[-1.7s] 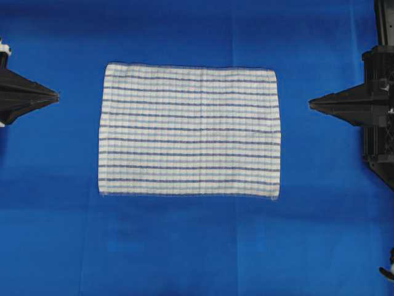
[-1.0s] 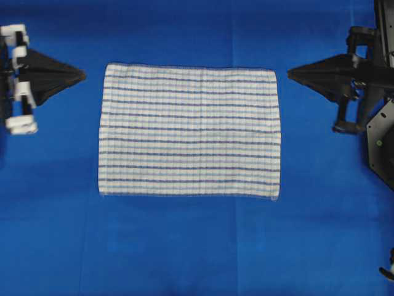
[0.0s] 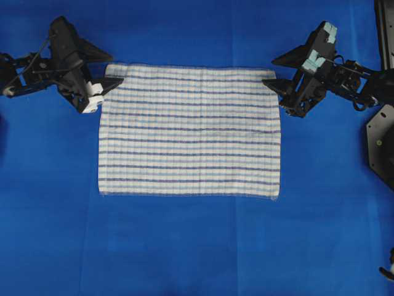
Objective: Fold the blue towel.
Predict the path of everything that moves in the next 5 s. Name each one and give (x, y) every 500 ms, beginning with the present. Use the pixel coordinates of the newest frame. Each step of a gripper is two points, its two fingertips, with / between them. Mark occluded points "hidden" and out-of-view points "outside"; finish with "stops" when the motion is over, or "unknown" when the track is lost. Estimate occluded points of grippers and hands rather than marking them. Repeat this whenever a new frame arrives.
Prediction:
blue-striped white towel: (190, 131) (190, 131) (190, 130) (190, 130) (189, 145) (189, 159) (189, 162) (189, 162) (189, 162) (189, 161) (190, 159)
robot's left gripper: (113, 59)/(124, 82) (117, 67)/(120, 73) (119, 68)/(121, 72) (121, 72)/(122, 76) (116, 120)/(116, 125) (107, 159)/(107, 164) (105, 159)/(104, 169) (107, 143)/(104, 172) (113, 115)/(114, 143) (116, 122)/(118, 147) (118, 136)/(118, 139)
robot's right gripper: (264, 82)/(277, 62) (269, 78)/(273, 73) (271, 73)/(273, 70) (270, 78)/(272, 75) (272, 120)/(273, 116) (278, 160)/(279, 156) (274, 168)/(275, 161) (270, 183)/(275, 149) (265, 143)/(275, 111) (266, 142)/(276, 117) (268, 134)/(269, 132)

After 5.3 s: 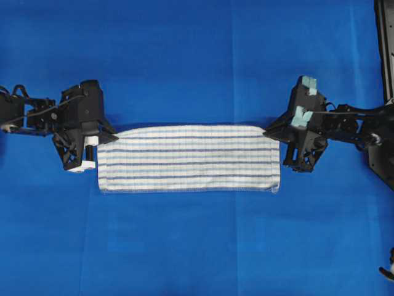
blue-striped white towel: (189, 158) (195, 156) (193, 148) (204, 131) (227, 122) (245, 117) (224, 117) (207, 120) (206, 121) (200, 117) (194, 116)
robot's left gripper: (116, 135)/(116, 139) (119, 149)/(119, 153) (136, 172)/(136, 176) (185, 194)/(185, 199) (234, 200)/(234, 204) (257, 198)/(257, 202) (233, 192)/(233, 196) (209, 194)/(210, 198) (203, 192)/(204, 197) (190, 192)/(192, 213) (173, 188)/(174, 209)
robot's right gripper: (267, 134)/(268, 133) (276, 140)/(276, 138) (262, 112)/(262, 110) (235, 60)/(236, 58) (225, 35)/(226, 32) (249, 30)/(250, 28) (217, 27)/(218, 25) (191, 28)/(192, 26) (190, 33)/(191, 31) (187, 30)/(188, 28) (180, 45)/(193, 15)

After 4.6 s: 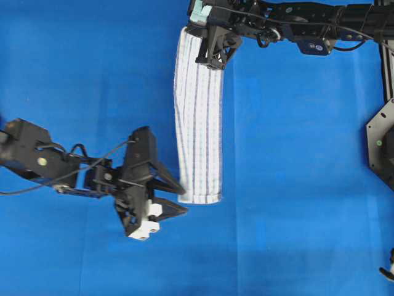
blue-striped white towel: (199, 117) (193, 116) (188, 115) stops
robot's left gripper: (185, 192)/(187, 213) (172, 185)/(174, 206) (166, 146)/(167, 168) (132, 98)/(134, 122) (105, 84)/(108, 107) (104, 83)/(107, 105) (137, 33)/(146, 53) (164, 26)/(174, 43) (168, 31)/(177, 47) (173, 38)/(174, 40) (175, 34)/(177, 36)
robot's right gripper: (187, 30)/(188, 28) (180, 47)/(192, 15) (190, 40)/(203, 7) (236, 54)/(250, 20) (258, 96)/(267, 60) (256, 98)/(266, 63) (234, 48)/(252, 20) (216, 45)/(234, 21) (216, 48)/(233, 27) (220, 41)/(222, 39) (216, 37)/(218, 35)

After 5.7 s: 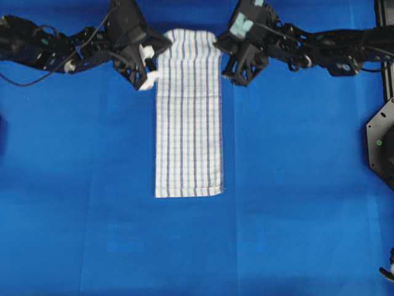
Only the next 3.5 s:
blue-striped white towel: (189, 114) (189, 138) (189, 151) (188, 155) stops
robot's left gripper: (171, 43)/(173, 47) (170, 103)/(170, 107) (167, 166)/(167, 170) (167, 173)/(167, 177) (164, 158)/(163, 189) (150, 149)/(148, 183) (97, 133)/(89, 169) unknown
robot's right gripper: (216, 46)/(217, 44) (220, 99)/(221, 96) (220, 151)/(221, 148) (222, 158)/(222, 155) (217, 175)/(224, 139) (222, 173)/(225, 135) (278, 156)/(275, 114) unknown

